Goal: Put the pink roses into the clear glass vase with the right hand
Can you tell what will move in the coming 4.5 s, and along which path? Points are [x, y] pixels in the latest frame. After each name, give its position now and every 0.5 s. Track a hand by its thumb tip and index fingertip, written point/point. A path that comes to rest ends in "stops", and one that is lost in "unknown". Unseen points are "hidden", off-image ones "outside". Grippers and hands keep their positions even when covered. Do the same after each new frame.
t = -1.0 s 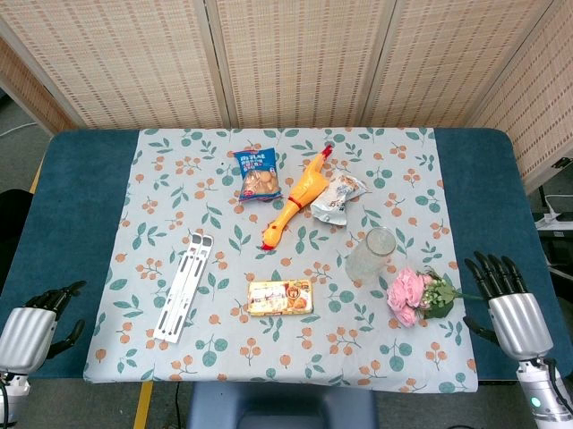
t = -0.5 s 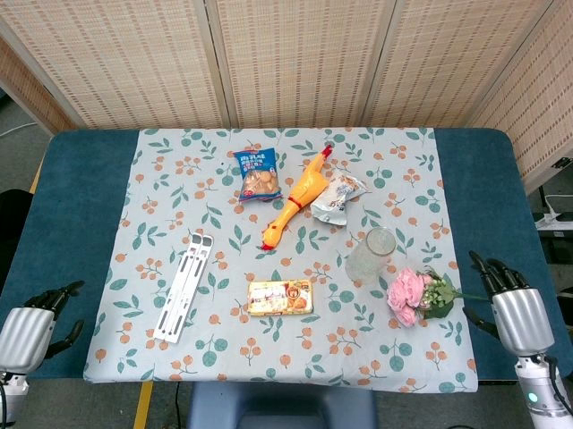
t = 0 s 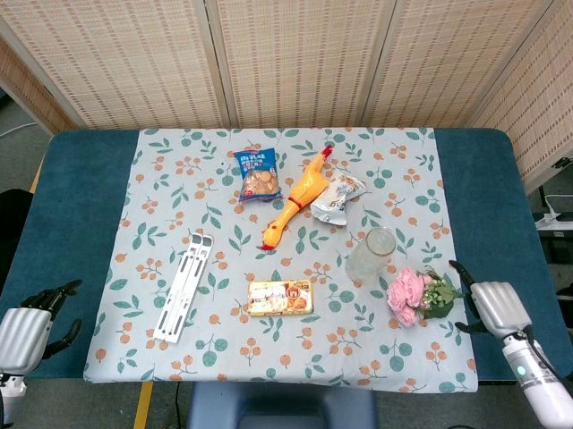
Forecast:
pink rose bouquet: [424, 296] [421, 295] [427, 289] [438, 301] [397, 293] [369, 244] [365, 236] [386, 241] [398, 252] [375, 230]
right robot hand: [456, 324]/[450, 262] [425, 317]/[419, 262] [429, 302]/[430, 266] [454, 320]/[444, 277] [426, 313]/[400, 258] [400, 265]/[378, 211] [391, 253]/[372, 206] [414, 260]/[394, 214] [427, 267]/[413, 228] [406, 267]/[409, 198]

